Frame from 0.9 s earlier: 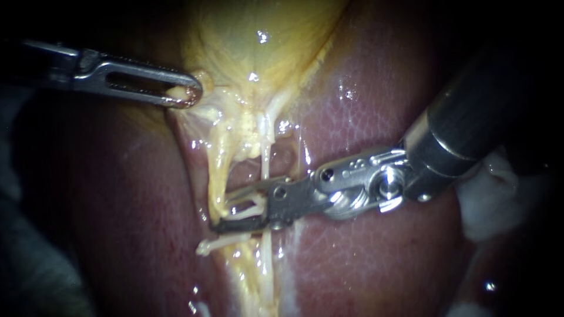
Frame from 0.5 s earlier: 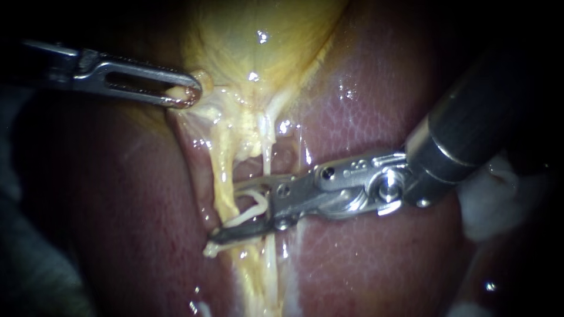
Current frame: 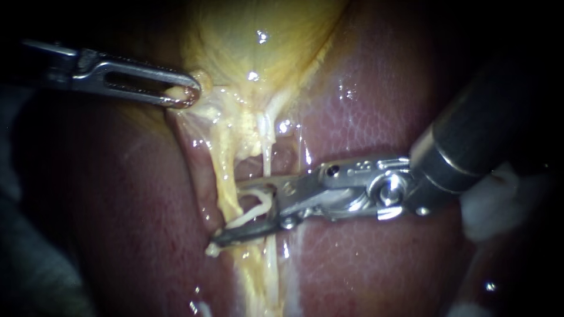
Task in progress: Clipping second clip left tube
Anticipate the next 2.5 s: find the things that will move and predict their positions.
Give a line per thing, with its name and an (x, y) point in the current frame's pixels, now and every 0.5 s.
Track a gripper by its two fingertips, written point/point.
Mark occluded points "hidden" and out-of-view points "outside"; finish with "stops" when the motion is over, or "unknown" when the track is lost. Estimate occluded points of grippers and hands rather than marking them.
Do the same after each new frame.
white surgical clip: (248, 210) (252, 210) (242, 219) (232, 229) (227, 235) (227, 236)
white surgical clip: (233, 244) (234, 243) (229, 239) (223, 234) stops
right gripper: (212, 240)/(229, 189) (218, 237)/(228, 199) (209, 244)/(215, 208) (200, 252)/(202, 218) (194, 258)/(193, 225) (194, 260)/(192, 227)

